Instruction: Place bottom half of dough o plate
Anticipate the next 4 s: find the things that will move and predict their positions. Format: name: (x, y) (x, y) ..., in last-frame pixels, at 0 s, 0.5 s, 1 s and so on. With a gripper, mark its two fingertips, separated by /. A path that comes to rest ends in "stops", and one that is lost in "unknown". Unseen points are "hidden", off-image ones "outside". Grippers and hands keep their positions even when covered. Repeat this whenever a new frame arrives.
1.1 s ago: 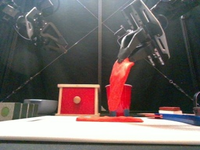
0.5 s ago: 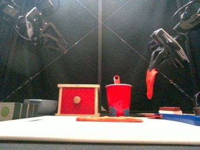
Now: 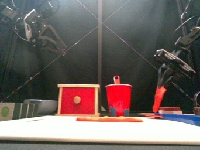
floppy orange-red dough strip: (159, 98) (168, 104) (173, 105) (181, 107) (185, 107) (187, 108) (182, 108) (181, 106) (183, 106)
red and white block: (170, 111) (172, 111) (176, 111) (183, 111) (189, 111) (191, 111) (187, 111) (186, 111) (189, 111)
robot's right gripper: (156, 83)/(160, 86) (164, 89)/(168, 91) (173, 96)/(178, 98) (179, 99)/(191, 102) (179, 100)/(194, 102) (184, 100)/(199, 101) (174, 104)/(187, 105) (174, 98)/(187, 99) (175, 96)/(188, 96)

